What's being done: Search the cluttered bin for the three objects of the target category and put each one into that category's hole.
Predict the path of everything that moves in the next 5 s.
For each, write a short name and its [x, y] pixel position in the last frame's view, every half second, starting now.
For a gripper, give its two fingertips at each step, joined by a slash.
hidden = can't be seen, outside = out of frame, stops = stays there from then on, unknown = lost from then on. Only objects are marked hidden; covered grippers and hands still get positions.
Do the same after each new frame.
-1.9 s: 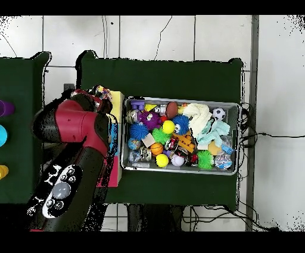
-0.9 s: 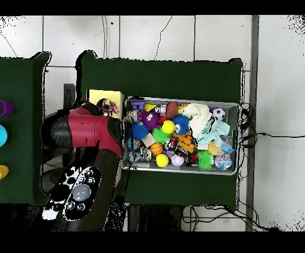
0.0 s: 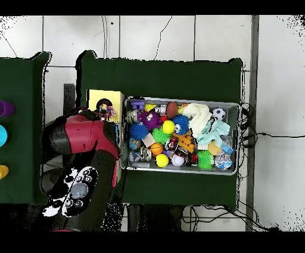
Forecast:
gripper: [104, 110]/[104, 110] [106, 108]/[106, 108] [107, 106]/[107, 106] [105, 102]/[111, 104] [105, 102]/[112, 104] [105, 104]/[105, 104] [105, 104]/[105, 104] [102, 104]/[109, 105] stops

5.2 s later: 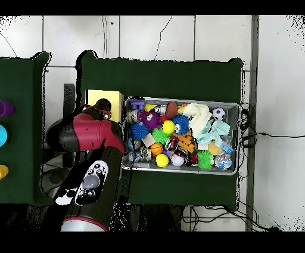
gripper: [102, 105]/[109, 107] [102, 105]/[109, 108] [101, 106]/[109, 108] [101, 108]/[109, 111] [105, 109]/[108, 110] [104, 106]/[104, 106] [102, 105]/[102, 105] [108, 101]/[108, 101] [127, 95]/[127, 95] [139, 94]/[139, 94] [140, 97]/[140, 97]

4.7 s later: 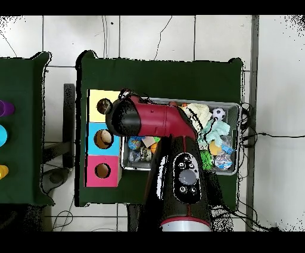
gripper: [139, 95]/[139, 95] [141, 99]/[141, 99] [151, 97]/[151, 97] [171, 83]/[171, 83] [184, 77]/[184, 77] [189, 77]/[189, 77] [195, 81]/[195, 81] [201, 87]/[201, 87] [202, 90]/[202, 90] [194, 93]/[194, 93] [189, 97]/[189, 97]

